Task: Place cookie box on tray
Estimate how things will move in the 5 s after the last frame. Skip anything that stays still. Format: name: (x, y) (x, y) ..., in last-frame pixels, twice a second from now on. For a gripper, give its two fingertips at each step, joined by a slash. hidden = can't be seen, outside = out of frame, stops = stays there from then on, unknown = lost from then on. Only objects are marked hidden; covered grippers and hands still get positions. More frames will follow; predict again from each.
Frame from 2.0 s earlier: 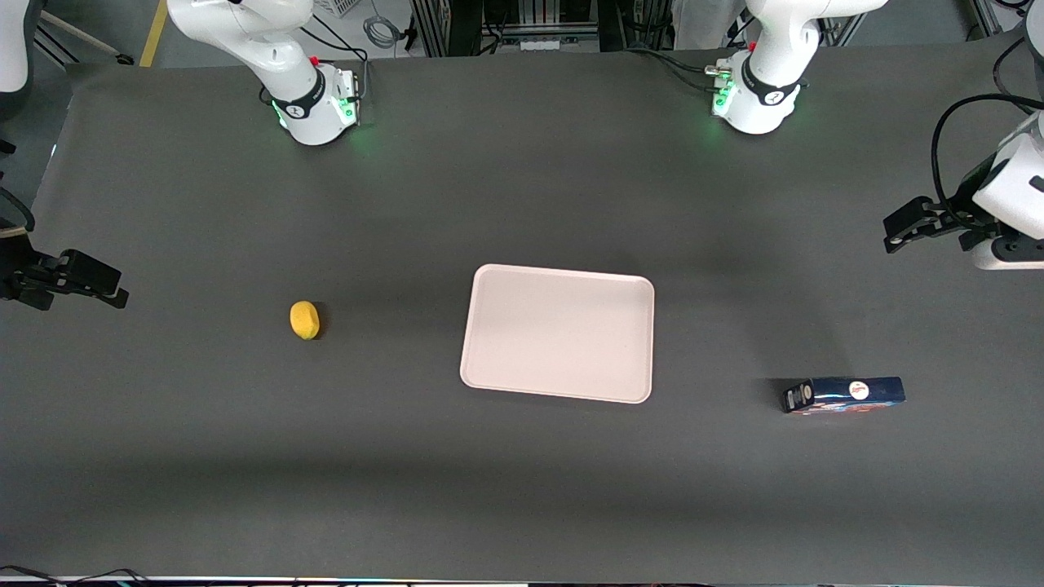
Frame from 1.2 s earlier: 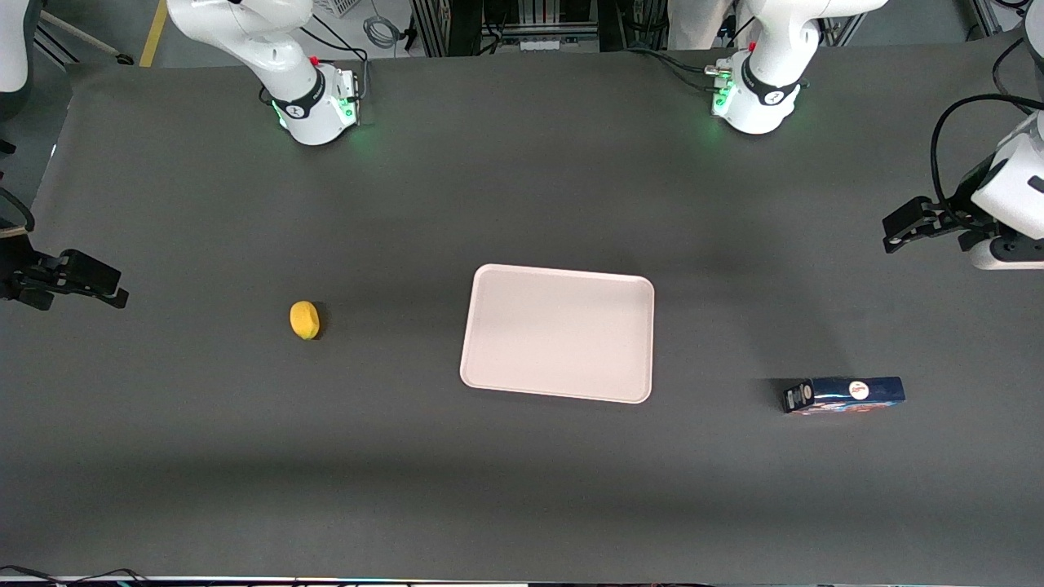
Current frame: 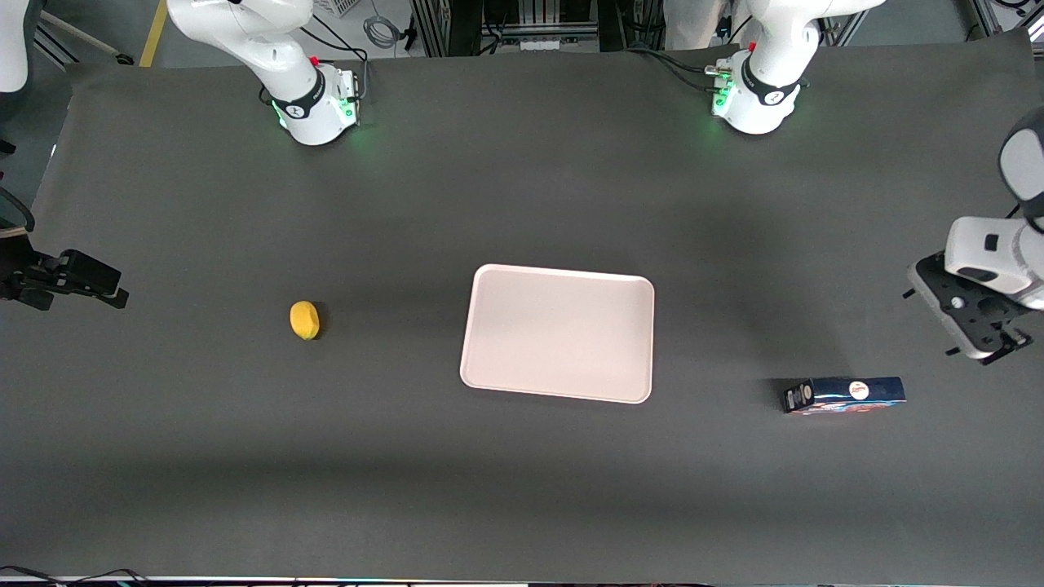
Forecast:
dark blue cookie box: (843, 395) (843, 395) (843, 395) (843, 395) (843, 395) (843, 395) (843, 395) (843, 395) (845, 396) (856, 388) (830, 352)
right gripper: (917, 313)/(909, 292) (892, 362)/(882, 334) (873, 388)/(866, 360) (858, 400)/(853, 370) (853, 404)/(850, 375) (850, 408)/(847, 378) (848, 408)/(845, 380) (847, 404)/(843, 385) (848, 404)/(843, 385) (863, 393)/(853, 375) (845, 349)/(825, 336)

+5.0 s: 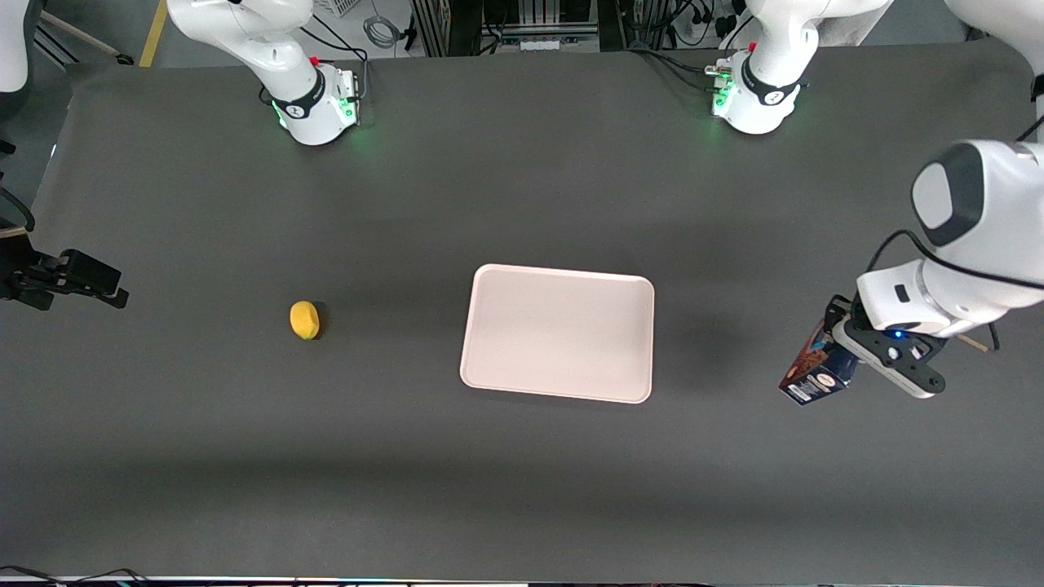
dark blue cookie box: (830, 352) (734, 308) (676, 303) (638, 315) (626, 319) stops
right gripper: (845, 349)/(825, 336) (750, 297)/(724, 290) (689, 294)/(664, 290) (650, 311)/(627, 308) (637, 318)/(614, 314) (635, 322)/(612, 319) (639, 323)/(611, 321) (651, 326)/(621, 319) (672, 333)/(656, 318) (747, 321)/(737, 302) (881, 285)/(876, 264)

